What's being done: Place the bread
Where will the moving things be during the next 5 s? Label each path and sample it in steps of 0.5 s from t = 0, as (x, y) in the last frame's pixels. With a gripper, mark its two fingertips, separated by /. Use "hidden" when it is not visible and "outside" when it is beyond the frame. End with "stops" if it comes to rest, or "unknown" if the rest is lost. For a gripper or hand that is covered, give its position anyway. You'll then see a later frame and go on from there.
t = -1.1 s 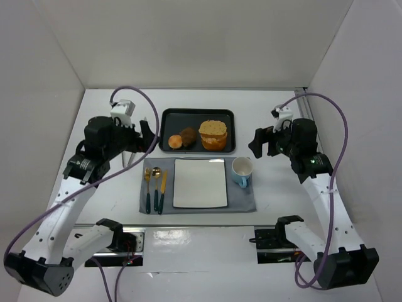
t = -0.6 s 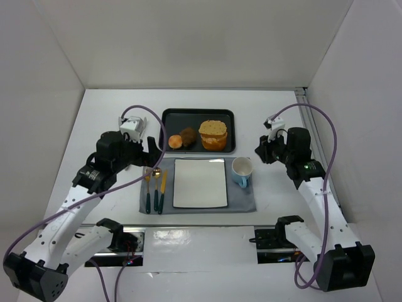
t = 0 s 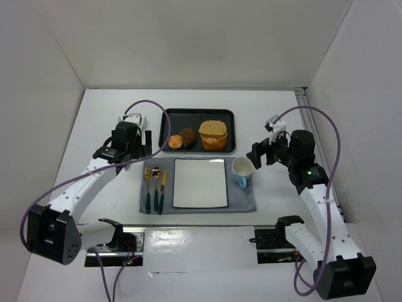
metal tongs: (130, 140) (130, 140) (130, 140) (130, 140) (131, 139) (134, 136) (162, 126) (176, 132) (177, 134) (180, 138) (180, 139)
left gripper: (148, 131)/(125, 133) (137, 126)/(115, 129) (140, 127)/(117, 130) (138, 128)/(120, 130) (134, 130)/(127, 130) (135, 128)/(130, 128) (163, 128)/(158, 124) (174, 136)/(171, 130) (176, 138)/(172, 131) (178, 142)/(174, 134) (179, 144)/(176, 138)

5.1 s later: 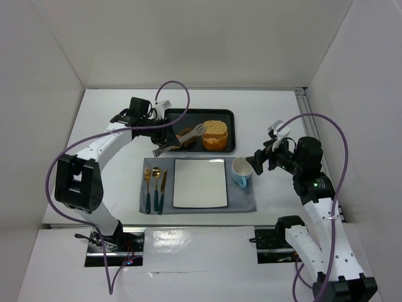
bread slice: (214, 128) (210, 128) (207, 149) (204, 166) (199, 174) stops
metal tongs: (180, 140) (174, 139) (168, 166) (168, 182) (166, 188) (164, 189) (159, 169) (125, 140) (111, 142) (112, 146) (113, 150)
left gripper: (180, 144)/(176, 138) (172, 145)/(168, 139) (167, 173)/(162, 167) (168, 188)/(163, 182) (167, 192)/(163, 186) (167, 193)/(161, 182) (161, 175)/(154, 167) (130, 138)/(123, 139) (114, 133)/(107, 135) (118, 130)/(102, 136) (119, 125)/(98, 134)

